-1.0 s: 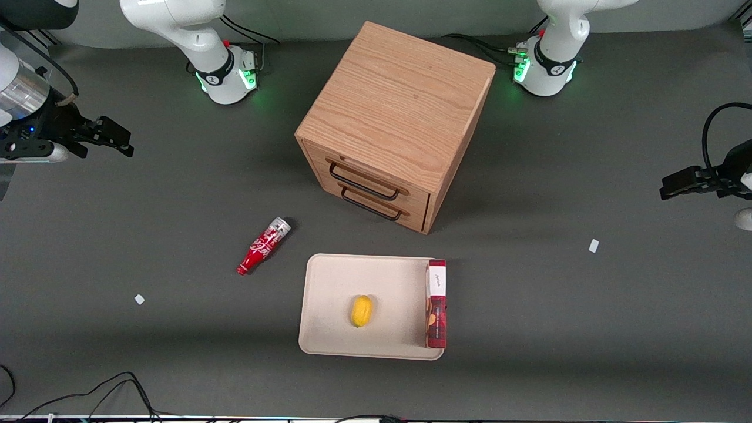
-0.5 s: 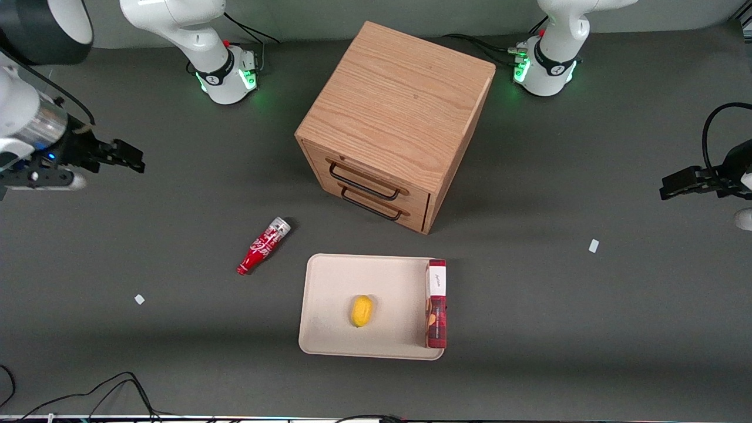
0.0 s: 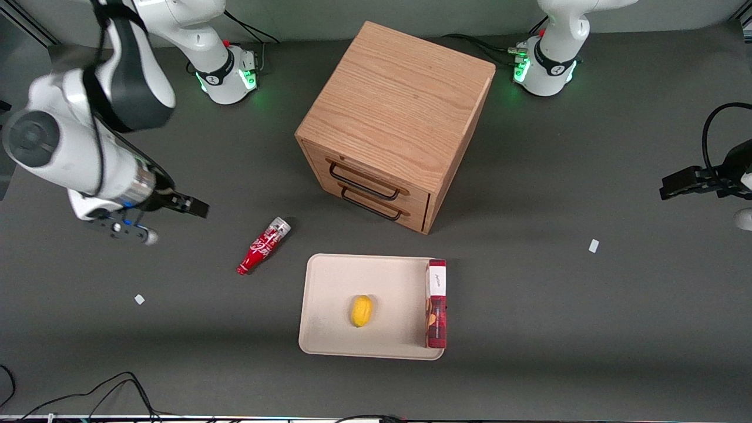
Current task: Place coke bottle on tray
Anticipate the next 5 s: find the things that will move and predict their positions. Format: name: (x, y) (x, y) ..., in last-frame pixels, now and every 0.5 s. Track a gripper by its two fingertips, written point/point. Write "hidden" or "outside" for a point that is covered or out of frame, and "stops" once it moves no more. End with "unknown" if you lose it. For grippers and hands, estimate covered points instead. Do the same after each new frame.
red coke bottle: (266, 244) (266, 244) (266, 244) (266, 244) (265, 244) (263, 243) (253, 248) (240, 256) (250, 273) (296, 304) (321, 306)
gripper: (168, 203)/(204, 213) (223, 236)/(251, 253) (249, 238)/(272, 257) (252, 233)/(274, 252) (255, 235)/(274, 252) (259, 239)/(271, 250) (253, 244)/(266, 255) (224, 255)/(243, 263) (244, 267)/(267, 269) (287, 308)/(307, 305) (317, 308)/(335, 304)

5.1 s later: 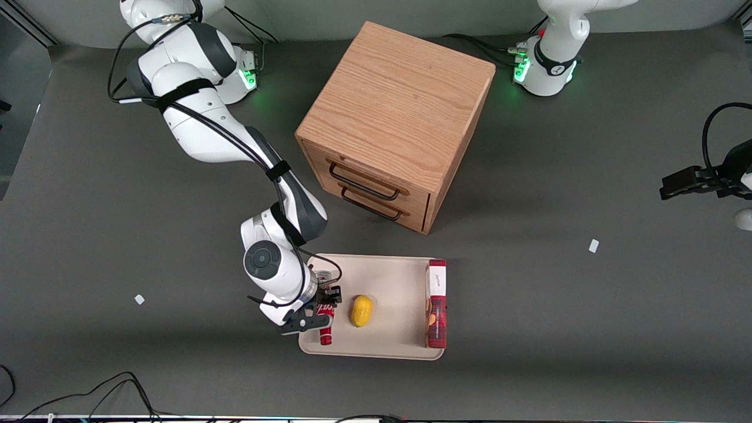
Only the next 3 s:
red coke bottle: (325, 305) (324, 305) (329, 305) (338, 305) stops
gripper: (317, 308)/(335, 304) (318, 306)/(336, 304) (313, 311)/(341, 308) (310, 314)/(341, 311) (271, 307)/(307, 304) (186, 257)/(227, 255) (125, 186)/(165, 185)

